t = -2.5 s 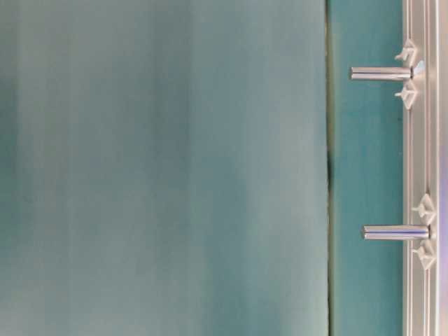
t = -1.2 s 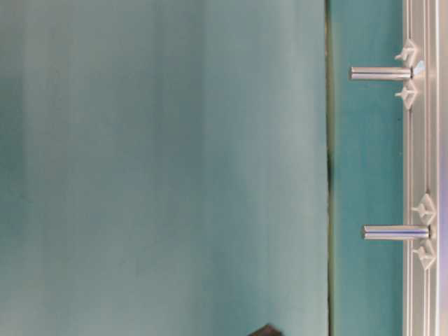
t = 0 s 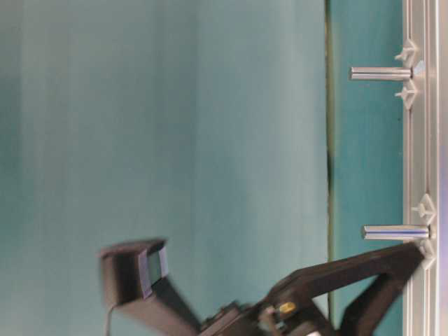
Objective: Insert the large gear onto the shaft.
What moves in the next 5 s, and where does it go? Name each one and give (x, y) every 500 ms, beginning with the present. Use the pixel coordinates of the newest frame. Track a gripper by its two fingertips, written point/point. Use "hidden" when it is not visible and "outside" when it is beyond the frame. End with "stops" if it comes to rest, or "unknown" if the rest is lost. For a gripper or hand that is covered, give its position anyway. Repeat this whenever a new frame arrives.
robot's left gripper: (410, 249)/(412, 250) outside outside outside outside outside outside outside outside outside outside

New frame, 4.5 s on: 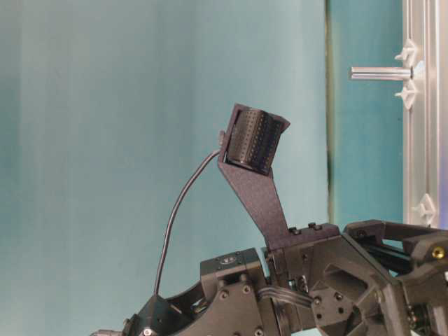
large blue gear: hidden hidden hidden hidden (442, 242) (366, 204) (269, 143) (288, 80) (304, 62) (330, 72) (352, 75)
robot's left gripper: outside outside outside outside (428, 234)/outside (291, 176)/(312, 188) (228, 122)/(238, 126) (254, 63)/(271, 63) (267, 57)/(286, 54) (296, 68)/(318, 65) (311, 68)/(337, 65)

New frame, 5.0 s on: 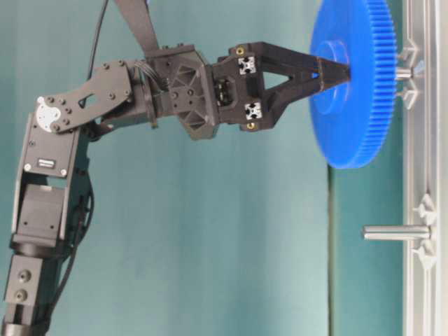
robot's left gripper: (312, 69)/(338, 66) (316, 65)/(343, 62) (317, 70)/(344, 67) (318, 70)/(345, 67) (316, 66)/(342, 62) (315, 67)/(341, 62) (312, 68)/(343, 59) (289, 66)/(315, 56) (261, 67)/(280, 53) (217, 84)/(225, 70) (214, 85)/(221, 73)

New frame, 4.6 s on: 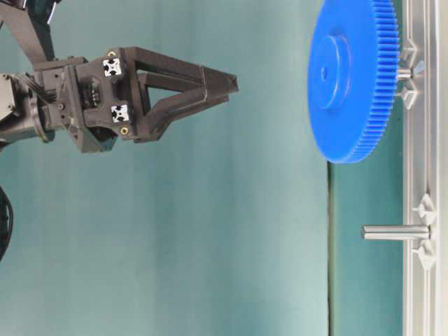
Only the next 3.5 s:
robot's left gripper: (217, 86)/(225, 74) (215, 85)/(222, 72) (214, 81)/(221, 67) (219, 69)/(227, 53) (222, 67)/(231, 50) (231, 66)/(241, 49) (231, 66)/(241, 49) (234, 66)/(245, 50)

